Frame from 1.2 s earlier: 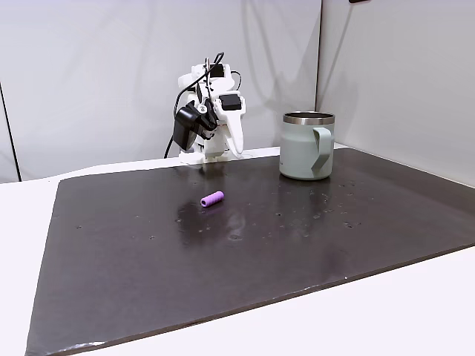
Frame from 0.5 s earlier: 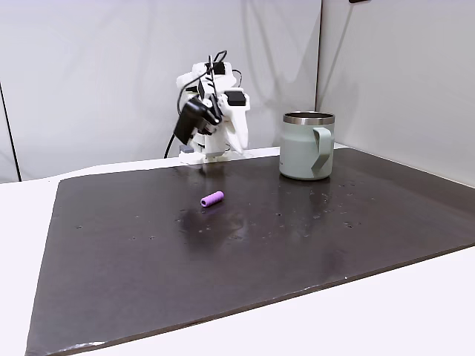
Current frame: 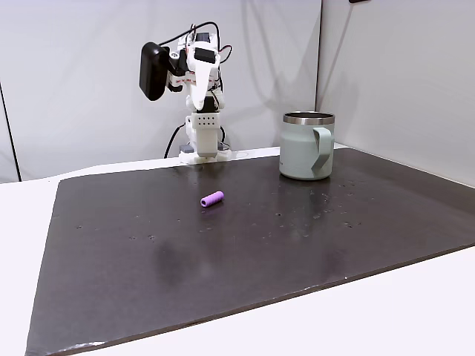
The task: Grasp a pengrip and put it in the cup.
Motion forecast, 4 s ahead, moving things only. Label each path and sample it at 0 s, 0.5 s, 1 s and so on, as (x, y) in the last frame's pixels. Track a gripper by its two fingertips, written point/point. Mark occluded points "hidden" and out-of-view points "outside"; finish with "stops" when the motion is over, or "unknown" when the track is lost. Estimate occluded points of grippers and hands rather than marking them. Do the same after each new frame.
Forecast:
purple pen grip: (212, 199) (212, 199) (212, 199) (212, 199) (212, 199) (212, 199) (239, 164) (265, 130) (292, 95)
white robot gripper: (200, 108)/(198, 109) (183, 116)/(182, 117) (171, 157)/(171, 156) (189, 173)/(184, 170) (207, 189)/(196, 184) (224, 205)/(209, 199) (249, 168)/(234, 165) (274, 132)/(260, 131) (299, 96)/(286, 96)

